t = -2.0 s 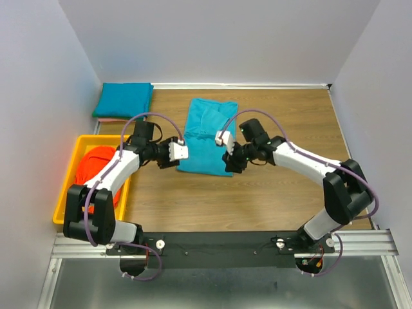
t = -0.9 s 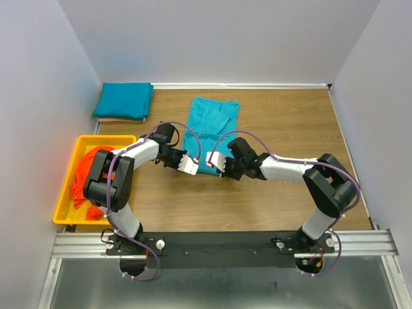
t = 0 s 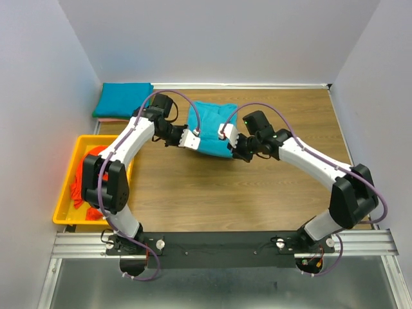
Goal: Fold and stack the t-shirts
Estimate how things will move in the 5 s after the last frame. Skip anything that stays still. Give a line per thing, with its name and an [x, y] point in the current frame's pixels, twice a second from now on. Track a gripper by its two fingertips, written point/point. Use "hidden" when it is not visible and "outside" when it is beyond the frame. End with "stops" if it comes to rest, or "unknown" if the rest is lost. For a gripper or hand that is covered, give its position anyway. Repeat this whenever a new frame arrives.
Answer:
turquoise t-shirt: [212, 129] [216, 170] [214, 173] [213, 175] [214, 182] stops
robot's left gripper: [188, 145]/[188, 145] [189, 166]/[189, 166] [195, 149]/[195, 149] [194, 162]/[194, 162] [198, 149]/[197, 158] [214, 155]/[212, 163] [216, 164]/[216, 165] [220, 163]/[220, 163] [221, 158]/[220, 161] [214, 145]/[213, 151] [207, 156]/[208, 160]
robot's right gripper: [233, 157]/[233, 157] [240, 167]/[240, 167] [241, 162]/[241, 162] [239, 168]/[239, 168] [238, 154]/[241, 150] [228, 150]/[229, 149] [220, 160]/[220, 160] [216, 164]/[216, 164] [216, 165]/[217, 164] [224, 142]/[226, 140] [227, 166]/[228, 166]

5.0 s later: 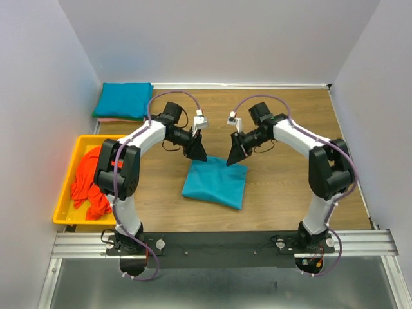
turquoise t-shirt: [216, 181] [216, 180] [216, 180] [218, 172] [222, 159] [223, 156] stops
robot's left gripper: [207, 156]/[207, 159] [202, 156]/[203, 157] [197, 140]/[199, 142] [201, 172]/[202, 175] [204, 159]/[206, 161] [212, 157]/[213, 159] [212, 175]/[214, 175] [205, 173]/[206, 173] [206, 173]/[208, 173] [204, 160]/[205, 160] [214, 132]/[216, 132]
robot's right gripper: [227, 163]/[228, 163] [234, 160]/[235, 160] [238, 142]/[241, 140] [223, 173]/[230, 170] [228, 156]/[237, 154] [223, 155]/[229, 155] [222, 169]/[227, 174] [231, 169]/[235, 173] [236, 182]/[239, 184] [239, 166]/[242, 168] [239, 144]/[242, 146]

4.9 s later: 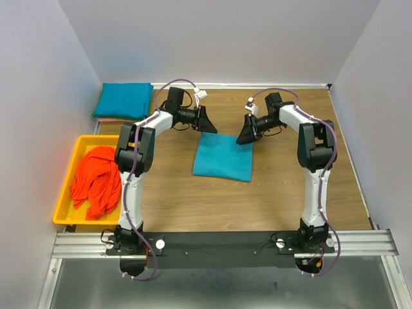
turquoise t-shirt: [223, 156] [228, 152] [230, 149] [230, 149] [230, 149] [230, 150] [233, 147] [233, 145] [231, 146] stops
robot's left gripper: [215, 130]/[217, 131] [208, 133]/[210, 132] [186, 88]/[197, 97] [130, 76]/[148, 80] [130, 93]/[147, 95] [133, 103]/[149, 104] [157, 124]/[171, 123] [182, 138]/[193, 132] [202, 147]/[212, 138] [210, 146]/[215, 139] [213, 139]/[216, 136]
robot's right gripper: [236, 142]/[239, 144] [242, 137]/[245, 139] [242, 118]/[248, 117] [199, 163]/[204, 155] [200, 172]/[204, 164] [203, 172]/[205, 169] [212, 161]/[212, 161] [207, 155]/[207, 155] [206, 154]/[206, 154] [205, 153]/[205, 153] [202, 150]/[202, 150]

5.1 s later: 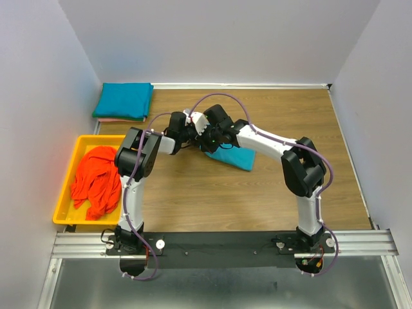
turquoise t-shirt: [228, 147] [213, 133] [172, 106] [157, 100] [146, 89] [140, 82] [133, 91] [128, 95] [125, 96] [122, 100] [122, 100]
robot's left gripper: [214, 137]/[215, 137] [203, 125]/[203, 125] [168, 93]/[168, 93] [154, 87]/[154, 87] [144, 75]/[144, 75] [138, 68]/[138, 68] [126, 76]/[126, 76] [117, 83]/[117, 83] [112, 82]/[112, 82] [93, 78]/[110, 82] [90, 61]/[112, 69]
robot's right gripper: [202, 150]/[202, 150] [205, 145]/[217, 131] [222, 133]/[236, 120] [226, 137]/[240, 123] [227, 137]/[241, 123] [228, 137]/[241, 123] [228, 137]/[241, 123] [228, 137]/[242, 123] [228, 141]/[242, 127] [229, 142]/[242, 128] [244, 137]/[259, 127]

